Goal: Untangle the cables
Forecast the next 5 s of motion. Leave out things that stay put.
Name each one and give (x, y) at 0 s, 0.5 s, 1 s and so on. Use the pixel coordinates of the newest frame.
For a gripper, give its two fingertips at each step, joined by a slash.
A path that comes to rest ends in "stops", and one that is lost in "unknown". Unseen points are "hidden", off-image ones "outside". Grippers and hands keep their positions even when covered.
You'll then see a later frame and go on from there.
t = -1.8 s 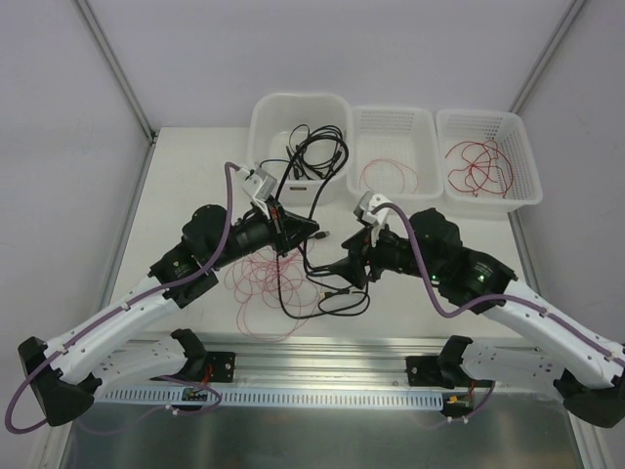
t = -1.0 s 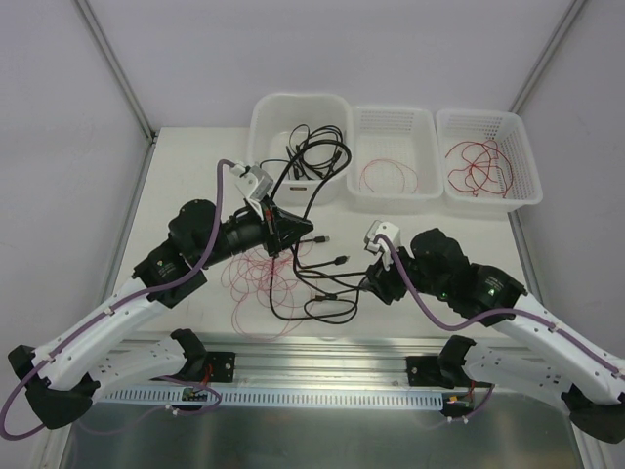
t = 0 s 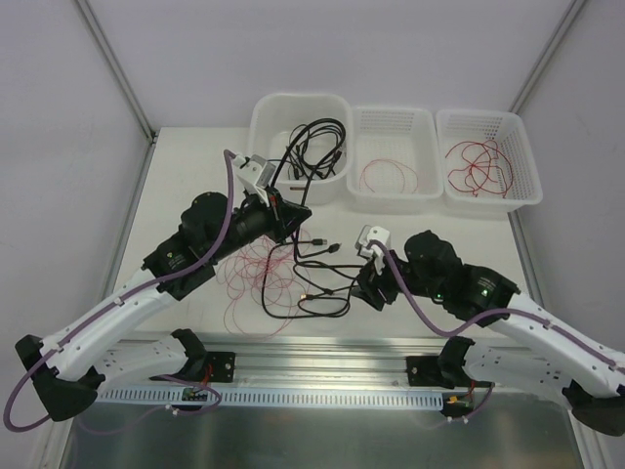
long black USB cable: (300, 225) (298, 224) (297, 238) (287, 240) (285, 238) (293, 241) (291, 241) (289, 242) (287, 246) (287, 244) (293, 233)
thinner black USB cable: (325, 279) (323, 278) (351, 259) (384, 257) (373, 265) (355, 270) (355, 269) (359, 264) (375, 251) (377, 266) (357, 270)
robot's left gripper: (310, 209)/(311, 209) (311, 208)/(312, 209) (297, 226)/(298, 226) (269, 219)/(270, 219) (274, 216)/(275, 216) (285, 229)/(286, 229) (282, 230)/(283, 230) (280, 229)/(281, 229) (259, 231)/(260, 231) (265, 226)/(266, 227) (290, 226)/(291, 226)
robot's right gripper: (351, 291)/(360, 271) (337, 281)/(340, 274) (369, 252)/(370, 252) (430, 243)/(431, 242) (394, 267)/(414, 258) (364, 275)/(380, 264) (369, 264)/(385, 254) (374, 270)/(374, 269) (413, 252)/(413, 251) (423, 263)/(424, 263) (383, 269)/(383, 268)

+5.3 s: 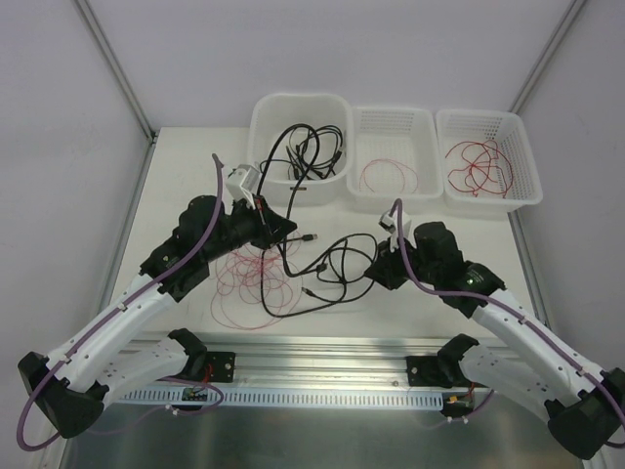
long black USB cable: (296, 231) (294, 233) (295, 240) (296, 259) (295, 268) (293, 269) (292, 265) (289, 263) (292, 269) stops
thinner black USB cable: (347, 270) (318, 285) (314, 288) (313, 291) (313, 293) (314, 293) (330, 287) (371, 245) (368, 187) (329, 141) (311, 137)
robot's left gripper: (295, 223)/(296, 223) (299, 224)/(300, 224) (292, 224)/(293, 225) (292, 245)/(293, 246) (288, 268)/(289, 269) (288, 268)/(288, 269) (281, 260)/(282, 261) (267, 246)/(268, 247) (266, 261)/(273, 262) (243, 250)/(272, 255) (222, 247)/(254, 253)
robot's right gripper: (365, 272)/(366, 272) (336, 273)/(347, 267) (353, 270)/(373, 255) (359, 263)/(377, 247) (339, 266)/(356, 256) (330, 284)/(346, 277) (357, 275)/(357, 275) (419, 238)/(420, 238) (411, 173)/(411, 173) (358, 114)/(359, 113) (320, 128)/(336, 125)

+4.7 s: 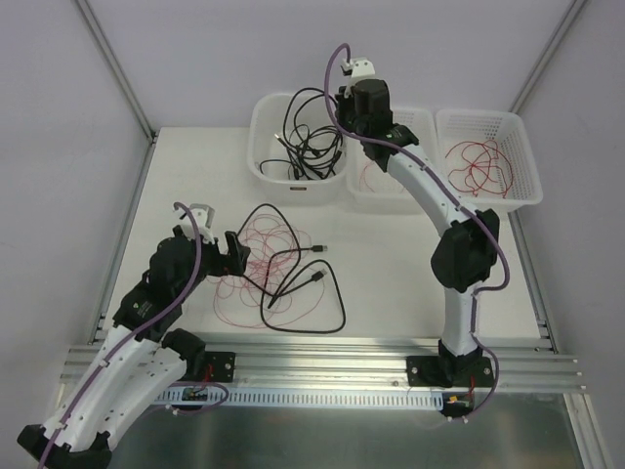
long black USB cable: (290, 274) (291, 273) (292, 273) (292, 271) (308, 250) (331, 185) (325, 183) (326, 185) (327, 188) (325, 191) (330, 201)
thinner black USB cable: (311, 130) (311, 143) (310, 156) stops
tangled thin pink wire: (266, 272) (266, 273) (266, 274) (266, 277) (279, 290) (335, 297) (342, 309) (343, 310) (345, 312) (354, 308) (364, 310)
robot's left gripper: (216, 243)/(249, 248) (232, 249)/(263, 259) (268, 261)/(292, 278) (291, 272)/(301, 280) (311, 215)/(312, 216) (294, 128)/(295, 128) (305, 135)/(306, 136) (305, 136)/(306, 137) (302, 142)/(303, 143) (281, 187)/(283, 188) (274, 197)/(276, 197)
robot's right gripper: (339, 113)/(339, 113) (318, 131)/(347, 125) (378, 166)/(416, 154) (390, 255)/(422, 241) (397, 263)/(429, 248) (390, 269)/(418, 249) (368, 279)/(385, 256) (354, 267)/(372, 250) (349, 251)/(350, 250) (397, 227)/(398, 227) (430, 249)/(431, 249)

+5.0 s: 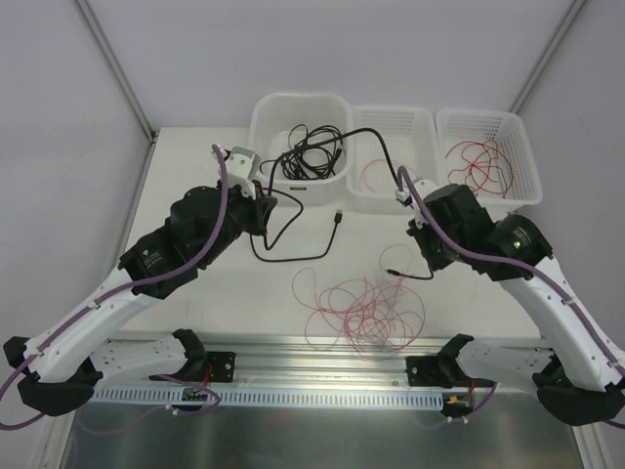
long black USB cable: (330, 202) (330, 205) (333, 205) (328, 208) (321, 209) (314, 187) (314, 117) (292, 111) (287, 136) (280, 148) (274, 154)
tangled thin pink wire: (364, 310) (361, 309) (351, 309) stops
robot's left gripper: (275, 198)/(276, 198) (279, 203)/(280, 203) (288, 208)/(289, 208) (300, 211)/(301, 212) (315, 214)/(315, 215) (289, 135)/(290, 135) (274, 11)/(276, 12) (275, 15)/(276, 15) (279, 90)/(281, 91) (284, 147)/(287, 148) (271, 156)/(298, 162)
robot's right gripper: (426, 251)/(427, 251) (424, 257)/(425, 256) (422, 255)/(423, 255) (406, 248)/(407, 248) (336, 253)/(336, 252) (325, 258)/(336, 246) (352, 281)/(371, 255) (371, 297)/(393, 271) (371, 300)/(393, 275) stops

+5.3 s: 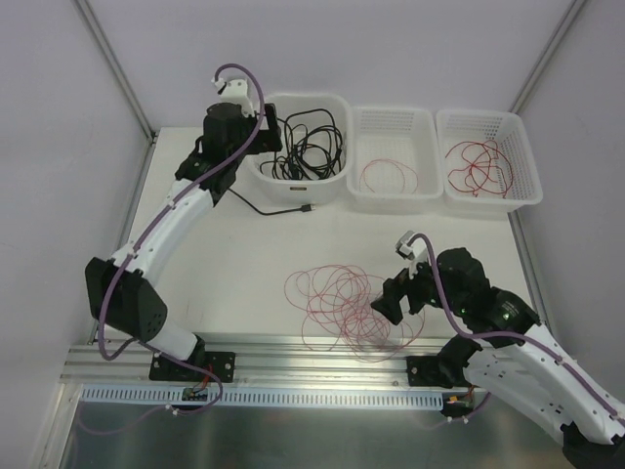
long black USB cable: (271, 155) (270, 155) (270, 155) (269, 155) (267, 157) (273, 133) (280, 98) (299, 123) (303, 137) (297, 139) (290, 139)
robot's left gripper: (244, 131)/(280, 130) (203, 191)/(233, 177) (216, 194)/(238, 178) (224, 195)/(230, 191) (224, 197)/(225, 197) (211, 130)/(212, 130) (220, 52)/(221, 51) (257, 87)/(258, 87) (281, 153)/(284, 152) (267, 158)/(292, 153) (260, 129)/(293, 123)
robot's right gripper: (372, 303)/(395, 280) (379, 307)/(402, 283) (381, 307)/(404, 283) (382, 306)/(405, 281) (384, 306)/(407, 281) (387, 306)/(411, 280) (388, 306)/(412, 280) (388, 306)/(412, 281) (387, 306)/(411, 281) (381, 305)/(407, 285) (374, 309)/(403, 296)

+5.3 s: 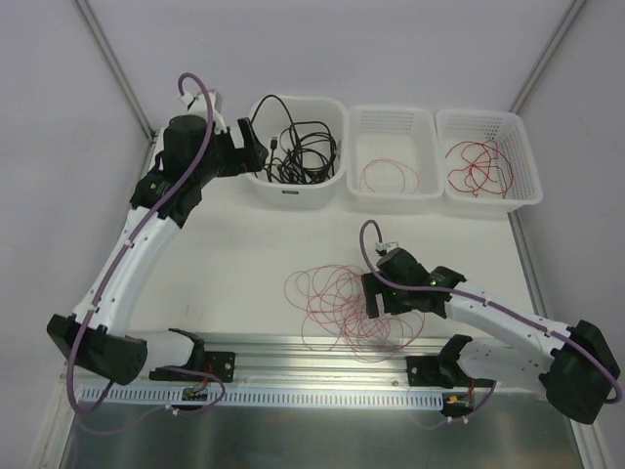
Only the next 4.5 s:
tangled thin pink wire: (352, 310) (352, 310) (348, 309) (358, 275) (384, 207) (397, 168) (386, 182) (383, 191) stops
robot's left gripper: (232, 153)/(268, 150) (198, 222)/(235, 219) (189, 229)/(226, 226) stops
robot's right gripper: (368, 311)/(400, 304) (353, 307)/(385, 303) (358, 301)/(358, 301) (368, 244)/(368, 244) (417, 164)/(417, 164) (435, 71)/(435, 71) (391, 140)/(408, 143) (382, 149)/(415, 148) (332, 249)/(352, 235) (322, 252)/(330, 240)

